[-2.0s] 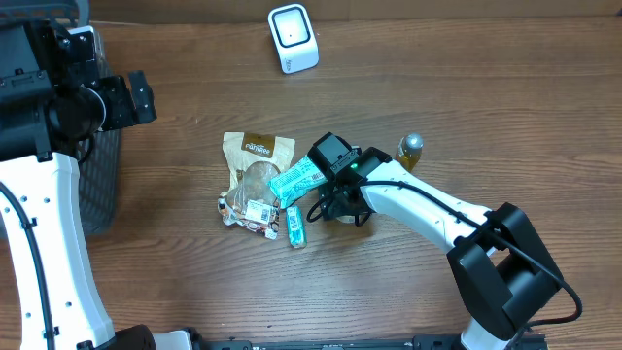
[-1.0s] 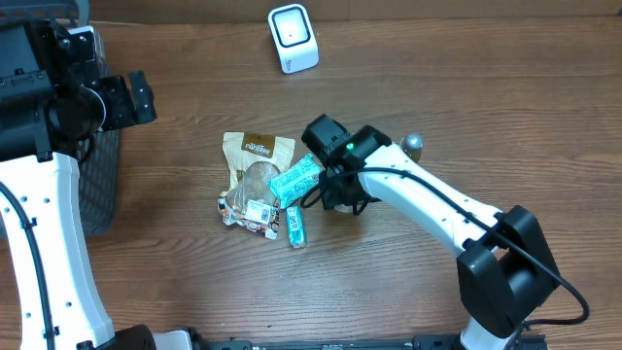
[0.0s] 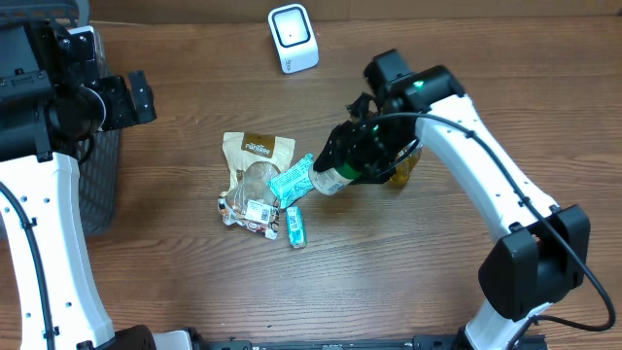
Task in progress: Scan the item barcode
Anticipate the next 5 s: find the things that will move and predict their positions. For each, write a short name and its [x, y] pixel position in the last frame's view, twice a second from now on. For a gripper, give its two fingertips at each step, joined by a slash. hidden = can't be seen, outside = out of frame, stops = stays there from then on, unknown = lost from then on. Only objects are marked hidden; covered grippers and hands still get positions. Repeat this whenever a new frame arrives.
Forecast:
jar with green lid: [333, 176] [326, 162] [337, 167] [351, 188] [353, 214] [353, 219] [352, 216] [351, 212] stops
robot's right gripper: [320, 169]/[345, 182] [308, 163]/[331, 184] [322, 167]/[346, 184] [324, 199]/[353, 205] [334, 224]/[362, 229] [327, 223]/[364, 230] [328, 216]/[371, 226] [335, 214]/[379, 223] [335, 201]/[379, 207] [332, 204]/[372, 209] [336, 207]/[366, 207]

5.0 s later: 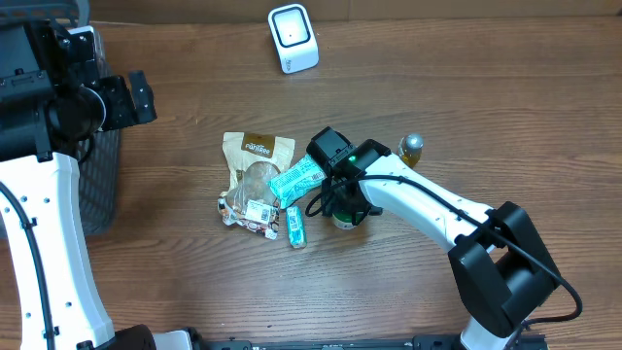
robot's right gripper: [336, 207]/[366, 207] [332, 205]/[376, 196] [329, 213]/[374, 212] [332, 218]/[373, 222] [332, 216]/[370, 223] [329, 216]/[373, 223] [326, 214]/[371, 222] [326, 213]/[371, 222] [323, 209]/[366, 217] [334, 205]/[361, 211] [338, 222]/[378, 215]

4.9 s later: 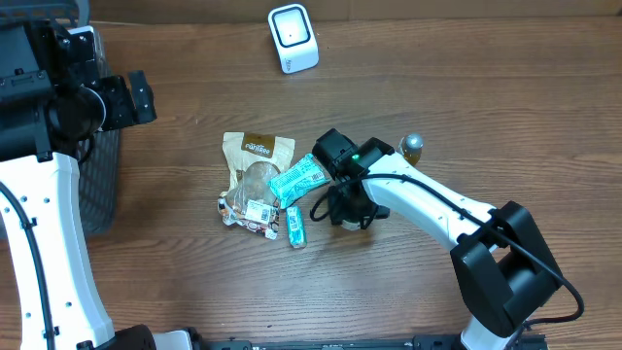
jar with green lid: [352, 211] [352, 213] [352, 213] [352, 213] [352, 213] [352, 213] [352, 213] [346, 211] [331, 206] [316, 201] [315, 106]
robot's right gripper: [342, 219]/[372, 216] [334, 215]/[380, 212] [333, 211]/[378, 211] [336, 214]/[379, 215] [342, 213]/[372, 214] [344, 213]/[371, 214] [344, 213]/[371, 214] [344, 213]/[371, 214] [348, 193]/[375, 196] [300, 195]/[326, 202] [296, 121]/[324, 123]

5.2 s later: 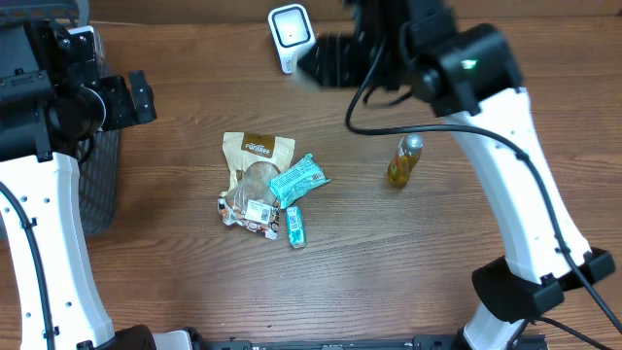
jar with green lid: [316, 66] hidden hidden [294, 4] hidden hidden hidden [502, 78] [486, 147] [481, 158] [479, 161]
robot's right gripper: [308, 62]/[338, 63] outside outside [284, 5]/[308, 1] [285, 11]/[308, 6] [283, 7]/[307, 2] outside [490, 65]/[518, 80] [477, 141]/[502, 155] [463, 152]/[498, 173] [474, 123]/[519, 148]

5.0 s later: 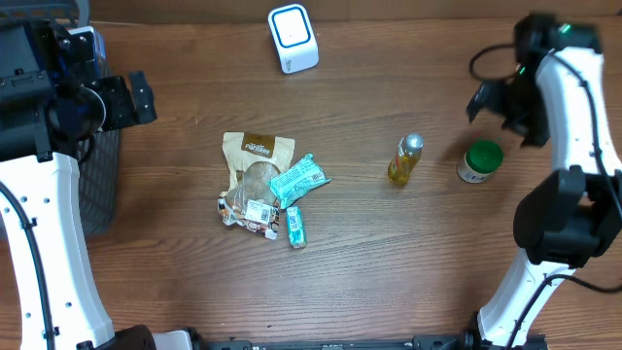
yellow bottle with silver cap: [405, 160] [405, 160] [405, 160] [405, 160] [406, 160] [406, 160] [406, 159] [389, 160] [360, 163] [356, 167] [355, 167]
robot's right gripper: [476, 117]/[521, 142] [438, 93]/[481, 112] [398, 127]/[444, 136] [400, 144]/[432, 148] [399, 150]/[425, 154] [399, 149]/[425, 152] [400, 155]/[421, 158] [384, 153]/[402, 156] [356, 160]/[374, 161] [350, 168]/[369, 166] [338, 167]/[385, 163]

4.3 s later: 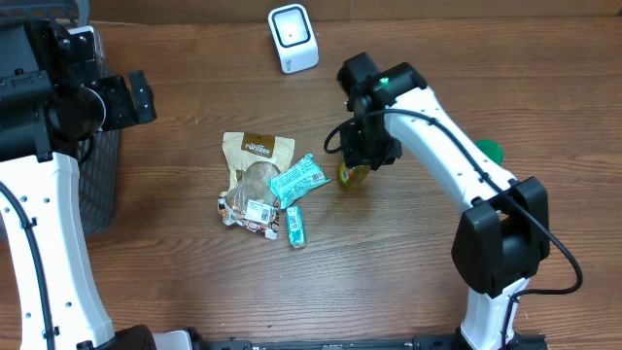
robot's right gripper: [351, 165]/[369, 165] [342, 167]/[379, 164] [333, 156]/[381, 153] [359, 114]/[411, 118] [403, 102]/[454, 114] [406, 106]/[454, 118] [423, 104]/[476, 120] [361, 134]/[414, 139] [334, 146]/[382, 144] [336, 155]/[380, 153] [338, 159]/[378, 157]

